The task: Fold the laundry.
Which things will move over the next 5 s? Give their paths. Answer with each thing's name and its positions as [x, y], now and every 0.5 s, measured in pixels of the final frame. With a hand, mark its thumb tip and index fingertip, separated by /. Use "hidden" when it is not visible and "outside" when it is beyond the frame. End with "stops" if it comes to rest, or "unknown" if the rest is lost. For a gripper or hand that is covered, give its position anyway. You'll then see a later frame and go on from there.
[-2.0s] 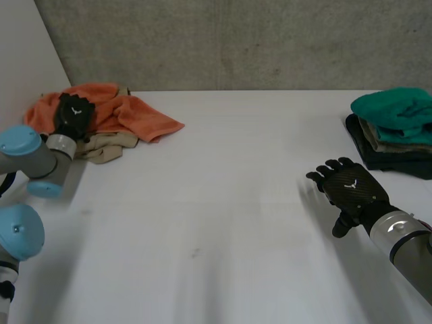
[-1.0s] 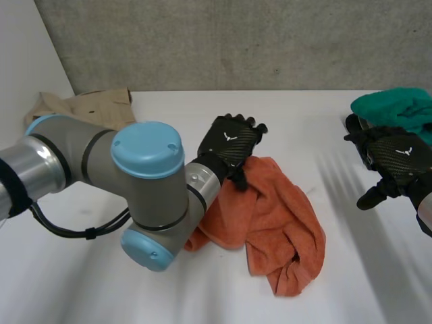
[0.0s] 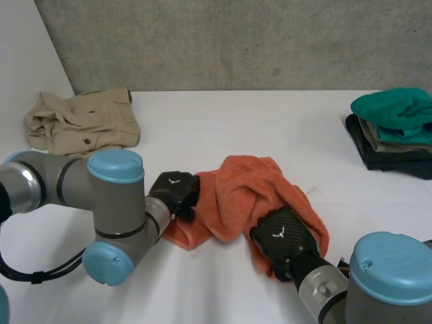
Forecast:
orange towel: [246, 216] [236, 150] [226, 84] [216, 78] [206, 163] [205, 162] [211, 169] [217, 175] [219, 174] [240, 166] [247, 162]
left robot hand: [191, 217]/[196, 199] [164, 143]/[170, 126] [138, 68]/[144, 54] [132, 74]/[140, 52] [158, 200]/[170, 157] [158, 180]/[169, 138] [159, 211]/[174, 150] [129, 236]/[145, 189] [119, 230]/[130, 203] [97, 173]/[105, 155] [87, 157]/[97, 135]
right robot hand: [278, 275]/[255, 242] [303, 182]/[285, 154] [328, 90]/[315, 66] [337, 82]/[325, 52] [323, 203]/[302, 148] [313, 227]/[302, 185] [335, 184]/[327, 169] [350, 192]/[341, 175] [358, 197]/[348, 178] [389, 163]/[372, 144] [395, 153]/[376, 132]

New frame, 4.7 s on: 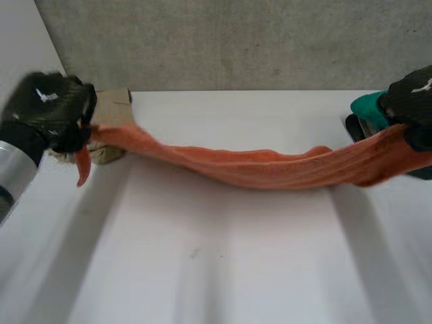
orange towel: [253, 162] [243, 163] [232, 163] [225, 163] [228, 158] [230, 159] [232, 169] [234, 178] [235, 182] stops
left robot hand: [81, 142]/[90, 123] [91, 167]/[102, 144] [100, 191]/[115, 164] [107, 209]/[123, 180] [105, 199]/[114, 177] [108, 186]/[115, 168] [121, 168]/[129, 150] [134, 150]/[144, 132] [126, 150]/[145, 106] [121, 136]/[137, 90] [122, 128]/[136, 82]
right robot hand: [410, 140]/[388, 120] [385, 161]/[368, 140] [361, 182]/[347, 161] [344, 198]/[333, 176] [355, 194]/[345, 174] [359, 186]/[349, 167] [353, 173]/[343, 154] [347, 159]/[337, 141] [358, 154]/[344, 113] [361, 167]/[344, 118] [363, 187]/[343, 137]

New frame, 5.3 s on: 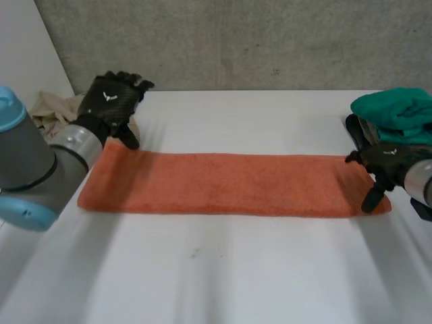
orange towel: [234, 183] [242, 184] [269, 188] [251, 188] [240, 193] [225, 195] [204, 196] [204, 196] [204, 196] [206, 189] [249, 132]
left robot hand: [135, 146]/[153, 85] [151, 185]/[170, 122] [144, 179]/[162, 115] [133, 168]/[150, 98] [178, 183]/[200, 116] [166, 172]/[183, 102] [146, 157]/[159, 86] [183, 229]/[187, 171] [189, 161]/[213, 95] [211, 162]/[250, 96] [207, 145]/[244, 77]
right robot hand: [366, 209]/[346, 161] [385, 209]/[373, 174] [397, 186]/[389, 168] [265, 167]/[242, 136] [291, 211]/[269, 158] [271, 179]/[251, 143] [207, 192]/[180, 132] [238, 216]/[220, 167] [240, 210]/[210, 153] [219, 225]/[193, 176] [259, 137]/[247, 112]

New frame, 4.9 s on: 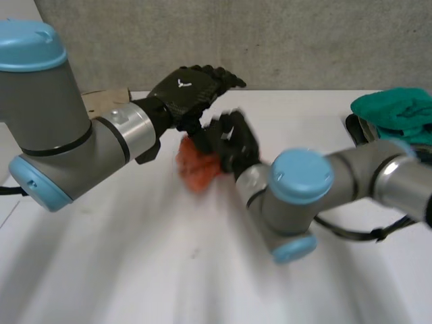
orange towel: [213, 159] [395, 24] [400, 56] [404, 88] [406, 101] stops
khaki shorts: [84, 125] [84, 125] hidden hidden hidden [84, 125] [143, 122] [194, 156] [220, 209] [228, 209] [235, 209]
left robot hand: [206, 150]/[244, 85] [211, 124]/[245, 46] [233, 115]/[274, 27] [255, 106]/[302, 8] [192, 120]/[230, 40] [74, 148]/[91, 106] [131, 93]/[140, 63] [174, 108]/[183, 67] [183, 173]/[196, 114] [173, 159]/[184, 117] [163, 145]/[171, 120]
right robot hand: [219, 162]/[206, 136] [419, 39]/[412, 14] outside outside outside [317, 222]/[290, 163] [322, 218]/[295, 157] [333, 202]/[310, 139] [337, 174]/[322, 113] [317, 152]/[302, 106] [297, 129]/[283, 99]

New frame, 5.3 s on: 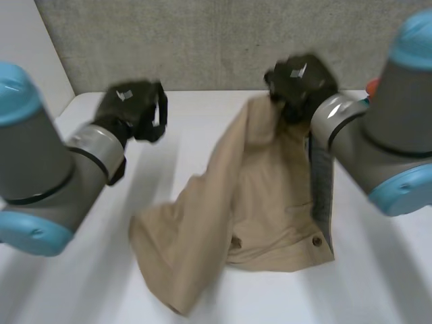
khaki shorts: [240, 209] [233, 229] [233, 229] [233, 194] [225, 190] [217, 185] [210, 176] [207, 156] [210, 127] [213, 94] [216, 61]
left robot hand: [157, 136]/[163, 122] [154, 171]/[162, 115] [221, 275]/[256, 205] [213, 182]/[229, 142] [192, 222]/[210, 177] [172, 262]/[190, 212] [161, 257]/[178, 210] [161, 186]/[171, 154] [154, 133]/[158, 110] [147, 104]/[150, 82] [140, 74]/[142, 54]
right robot hand: [285, 116]/[271, 95] [296, 159]/[271, 98] [312, 206]/[295, 178] [331, 236]/[308, 202] [323, 237]/[294, 203] [315, 238]/[280, 203] [299, 222]/[266, 189] [288, 169]/[264, 141] [296, 119]/[279, 94] [300, 98]/[286, 73] [304, 78]/[294, 53]

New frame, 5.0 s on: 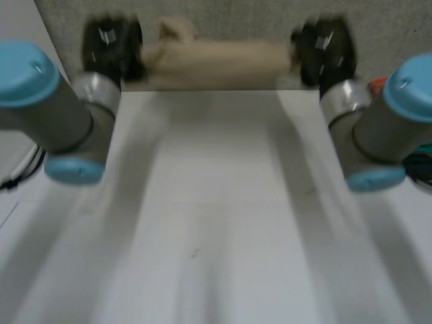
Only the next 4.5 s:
khaki shorts: [216, 61] [207, 163] [206, 177] [206, 177] [217, 197] [225, 196] [215, 69] [223, 132] [233, 226] [233, 226]
left robot hand: [140, 74]/[142, 54] [137, 172]/[142, 134] [146, 248]/[161, 204] [151, 247]/[165, 216] [136, 278]/[161, 240] [156, 190]/[174, 155] [129, 48]/[136, 31] [139, 158]/[153, 139] [159, 280]/[179, 255] [159, 194]/[177, 167]
right robot hand: [304, 78]/[294, 53] [295, 191]/[280, 166] [293, 211]/[277, 184] [293, 216]/[277, 188] [314, 239]/[289, 212] [306, 194]/[287, 171] [302, 64]/[296, 40] [317, 159]/[298, 132] [330, 280]/[295, 251] [317, 268]/[287, 239]

